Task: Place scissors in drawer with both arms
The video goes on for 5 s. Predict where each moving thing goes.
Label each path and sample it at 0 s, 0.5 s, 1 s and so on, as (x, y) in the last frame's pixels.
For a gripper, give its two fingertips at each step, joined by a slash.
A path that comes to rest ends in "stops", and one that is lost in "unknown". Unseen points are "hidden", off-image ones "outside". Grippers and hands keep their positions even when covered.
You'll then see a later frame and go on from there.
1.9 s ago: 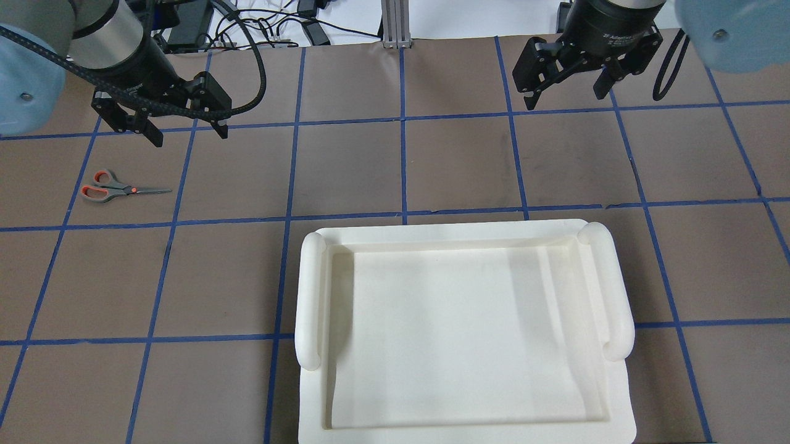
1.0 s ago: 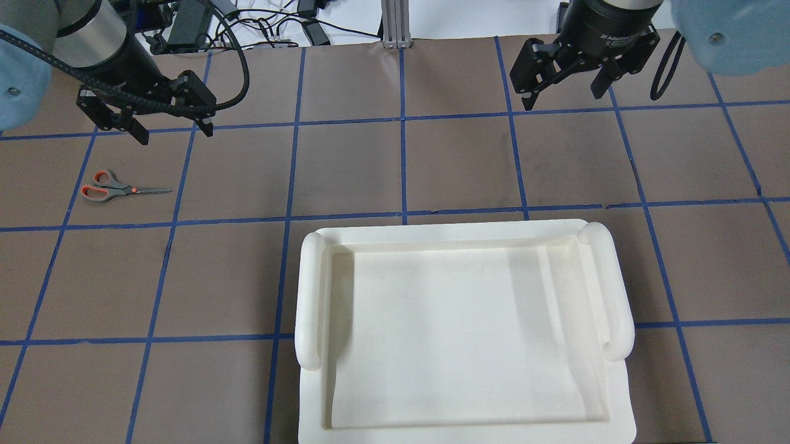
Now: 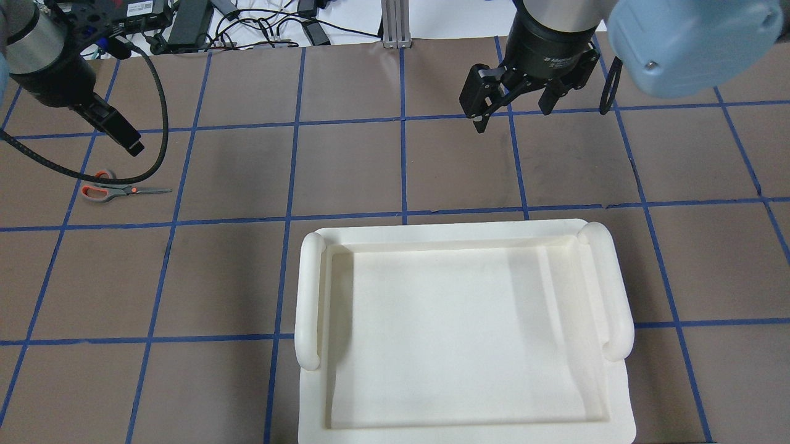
orange-handled scissors: (117, 187) (117, 187) (117, 187) (117, 187) (117, 187) (117, 187) (117, 187) (117, 187) (117, 186) (117, 179) (122, 158)
robot's left gripper: (103, 125)/(140, 151) (91, 138)/(109, 172) (106, 144)/(106, 181) (112, 154)/(104, 190) (126, 160)/(114, 195) (138, 161)/(125, 194) (131, 167)/(119, 199) (129, 172)/(118, 200) (131, 179)/(124, 197) (130, 176)/(126, 188) (138, 154)/(133, 167)
robot's right gripper: (481, 126)/(541, 110) (480, 130)/(537, 111) (481, 137)/(530, 109) (476, 153)/(511, 114) (466, 161)/(489, 118) (448, 180)/(455, 136) (441, 197)/(439, 153) (440, 215)/(434, 173) (440, 232)/(432, 192) (442, 241)/(434, 201) (444, 243)/(435, 204)

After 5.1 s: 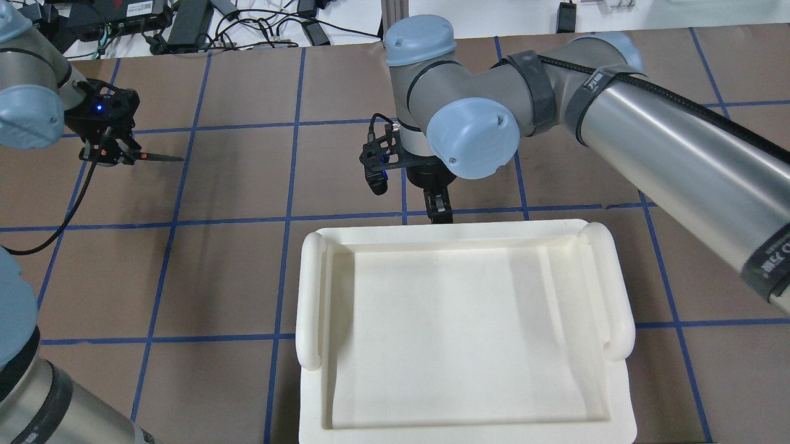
orange-handled scissors: (123, 153) (139, 134) (144, 134) (147, 137) (147, 137) (148, 138) (148, 139) stops
wooden drawer with white handle: hidden hidden hidden hidden hidden (442, 284) (442, 281) (442, 278) (440, 273) (439, 263) (437, 254)
robot's left gripper: (139, 150)/(134, 162) (152, 130)/(148, 143) (157, 130)/(153, 143) (159, 132)/(155, 145) (159, 133)/(155, 147) stops
robot's right gripper: (444, 244)/(435, 205) (442, 247)/(433, 209) (442, 248)/(433, 211) (442, 245)/(434, 208) (442, 243)/(434, 206) (446, 224)/(439, 187) (447, 218)/(441, 181) (447, 220)/(441, 184) (444, 217)/(438, 181) (440, 207)/(434, 171) (437, 198)/(432, 163)

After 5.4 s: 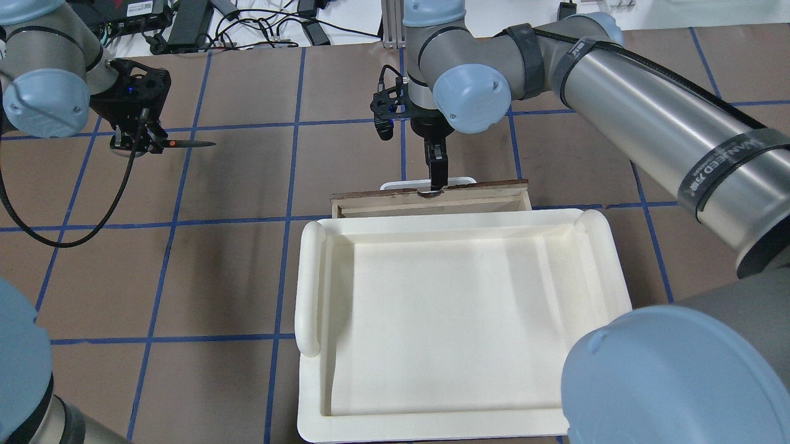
orange-handled scissors: (154, 143) (155, 144) (158, 145) (158, 146) (161, 147) (163, 148) (164, 149) (167, 147) (200, 138) (241, 133) (282, 131)
wooden drawer with white handle: (436, 247) (436, 236) (435, 227) (433, 221) stops
robot's left gripper: (165, 138)/(160, 151) (166, 139)/(162, 152) (168, 140)/(164, 153) (169, 141)/(164, 154) (170, 143)/(166, 155) (172, 143)/(168, 155) (174, 144)/(170, 157) (176, 144)/(172, 156) (208, 133)/(205, 146) (247, 123)/(245, 137) (289, 119)/(287, 134)
robot's right gripper: (437, 189)/(432, 154) (437, 178)/(432, 143) (437, 172)/(432, 137) (434, 166)/(430, 131) (434, 166)/(430, 131) (431, 167)/(427, 132) (434, 160)/(431, 124) (437, 143)/(434, 103) (489, 113)/(490, 65) (525, 120)/(536, 72) (527, 115)/(558, 73)

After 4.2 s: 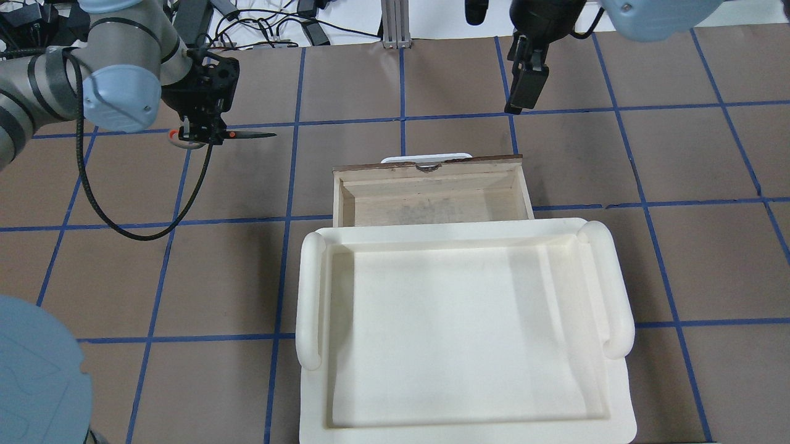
orange-handled scissors: (212, 134) (254, 132) (295, 130) (345, 152) (386, 183) (399, 209) (398, 217) (396, 222) stops
robot's left gripper: (222, 130)/(218, 143) (260, 120)/(258, 135) (303, 121)/(301, 136) (353, 144)/(351, 160) (391, 175)/(389, 191) (401, 200)/(399, 216) (400, 212)/(397, 228) (401, 206)/(398, 228) (379, 169)/(380, 196) (325, 109)/(343, 135) (235, 79)/(275, 96)
robot's right gripper: (508, 111)/(511, 62) (529, 119)/(545, 71) (525, 112)/(563, 74) (535, 101)/(594, 77) (542, 97)/(606, 78) (531, 96)/(595, 80) (533, 97)/(597, 80) (536, 100)/(600, 83) (537, 102)/(601, 85) stops

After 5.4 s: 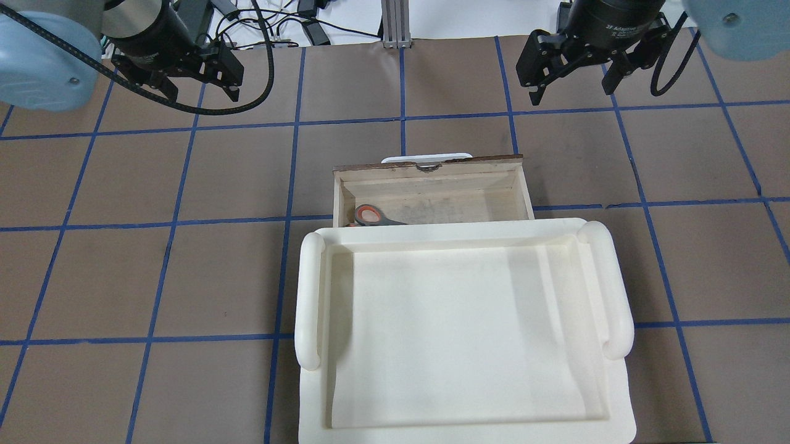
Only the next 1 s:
robot's left gripper: (181, 97)/(236, 96) (167, 119)/(224, 113) (161, 135)/(221, 128)

